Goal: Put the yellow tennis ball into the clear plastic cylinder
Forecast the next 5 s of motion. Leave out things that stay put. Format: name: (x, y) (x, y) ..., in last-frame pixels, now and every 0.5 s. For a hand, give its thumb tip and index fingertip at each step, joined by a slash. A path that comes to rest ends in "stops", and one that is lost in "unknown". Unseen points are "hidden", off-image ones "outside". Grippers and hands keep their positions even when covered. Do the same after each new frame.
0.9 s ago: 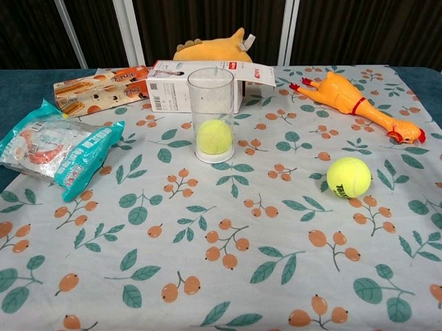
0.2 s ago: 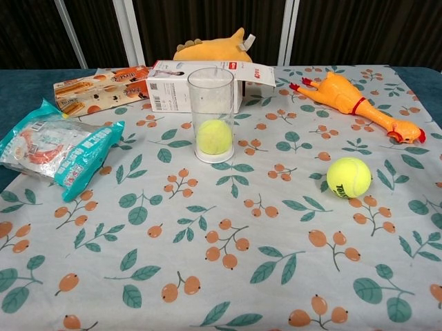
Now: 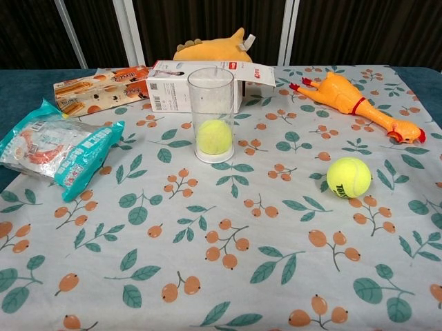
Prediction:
yellow tennis ball: (349, 177) (349, 177) (349, 177) (349, 177) (348, 175) (340, 141) (303, 47) (243, 38) (221, 83) (215, 105) (211, 107)
black and silver robot hand: outside outside (404, 195)/(367, 123) (369, 201)/(342, 149) (342, 197)/(326, 164) (326, 156)/(317, 133) (288, 62)/(280, 38) (229, 47)/(224, 22) (220, 69)/(209, 34) (220, 59)/(207, 17) outside

